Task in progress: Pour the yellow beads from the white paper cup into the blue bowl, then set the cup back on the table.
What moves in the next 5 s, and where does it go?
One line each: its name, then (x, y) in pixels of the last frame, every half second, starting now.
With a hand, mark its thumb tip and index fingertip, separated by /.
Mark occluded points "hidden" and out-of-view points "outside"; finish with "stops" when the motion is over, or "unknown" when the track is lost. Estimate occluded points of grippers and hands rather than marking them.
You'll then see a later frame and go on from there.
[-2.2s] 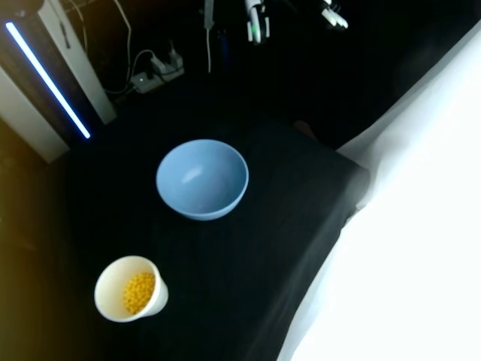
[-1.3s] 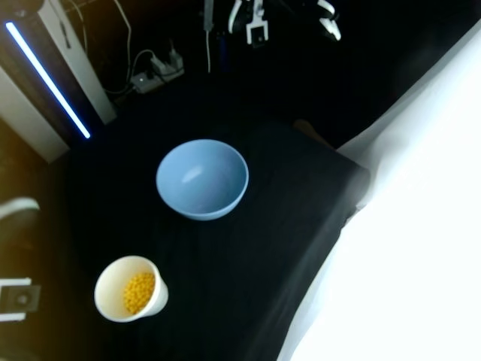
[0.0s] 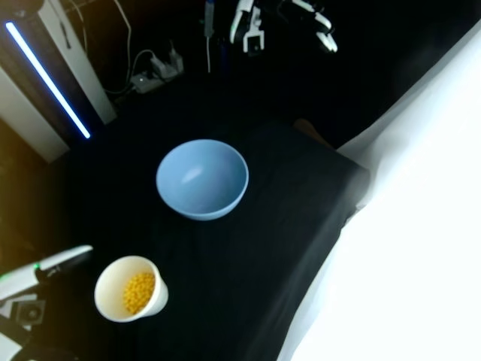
white paper cup: (132, 290) (132, 290) (132, 290) (132, 290) (131, 289) (129, 287) (128, 268) (103, 271) (94, 264) (101, 248) (122, 233)
yellow beads: (140, 293) (140, 293) (140, 293) (140, 293) (139, 292) (138, 290) (138, 275) (116, 278) (110, 275) (113, 270) hidden
left robot hand: (91, 249)/(94, 359) (106, 245)/(127, 357) (120, 241)/(160, 352) (132, 243)/(174, 350) (139, 247)/(177, 335) (141, 250)/(171, 302) (137, 234)/(170, 281) (116, 234)/(151, 286) (106, 227)/(146, 280) (108, 215)/(156, 264) (124, 202)/(175, 250)
right robot hand: (232, 42)/(335, 51) (246, 52)/(331, 56) (260, 62)/(328, 61) (261, 64)/(324, 64) (260, 65)/(321, 67) (259, 65)/(319, 70) (257, 66)/(316, 72) (258, 67)/(316, 74) (257, 68)/(317, 75) (257, 71)/(316, 77) (256, 74)/(314, 81)

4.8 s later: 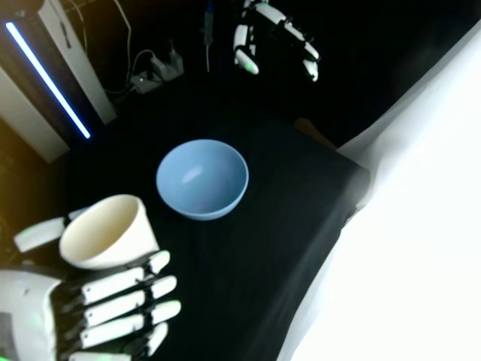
white paper cup: (111, 238) (138, 226) (147, 220) (153, 216) (167, 208) (174, 205) (174, 205) (176, 205) (176, 202) (176, 201) (179, 195)
left robot hand: (114, 206)/(168, 255) (138, 197)/(187, 244) (147, 193)/(194, 234) (153, 190)/(200, 227) (165, 188)/(211, 213) (170, 193)/(219, 196) (170, 198)/(221, 193) (172, 204)/(222, 195) (171, 206)/(225, 191) (169, 208)/(228, 185) (170, 211)/(232, 178)
right robot hand: (257, 73)/(315, 80) (255, 74)/(313, 83) (254, 79)/(313, 87) (252, 82)/(309, 92) (251, 84)/(308, 95) (248, 87)/(307, 99) (248, 90)/(304, 101) (248, 92)/(304, 104) (247, 94)/(303, 106) (247, 96)/(303, 109) (245, 97)/(304, 111)

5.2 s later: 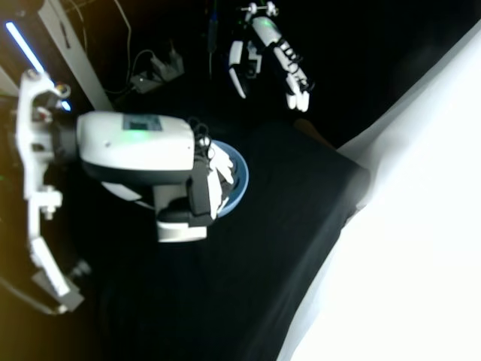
white paper cup: (180, 191) (180, 190) (179, 193) (178, 193) (177, 191) (165, 199) (139, 224) (113, 248) (97, 272) (95, 293) (107, 303)
left robot hand: (170, 213)/(234, 174) (170, 215)/(236, 170) (167, 217)/(235, 170) (165, 217)/(236, 168) (163, 214)/(235, 162) (154, 212)/(223, 175) (138, 216)/(196, 214) (121, 220)/(168, 254) (115, 229)/(151, 285) (123, 245)/(150, 305) (133, 258)/(158, 315)
right robot hand: (244, 97)/(304, 111) (237, 96)/(306, 110) (227, 92)/(308, 110) (221, 88)/(309, 109) (216, 85)/(309, 109) stops

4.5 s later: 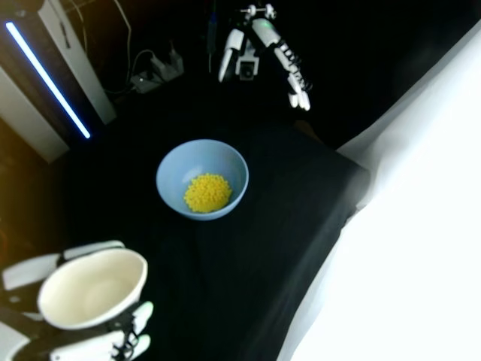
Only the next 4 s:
white paper cup: (95, 293) (107, 303) (120, 313) (125, 315) (127, 316) (124, 329) stops
left robot hand: (123, 245)/(150, 305) (133, 258)/(158, 315) (142, 271)/(165, 325) (145, 274)/(174, 340) (147, 274)/(183, 356) (143, 261)/(177, 359) (107, 255)/(127, 359) (71, 249)/(78, 359) (49, 245)/(49, 359)
right robot hand: (220, 81)/(307, 109) (219, 83)/(306, 111) (218, 84)/(304, 112) (218, 84)/(304, 113) (217, 84)/(304, 113) (219, 85)/(303, 114) (219, 73)/(312, 99) (220, 62)/(320, 85) (220, 55)/(325, 76)

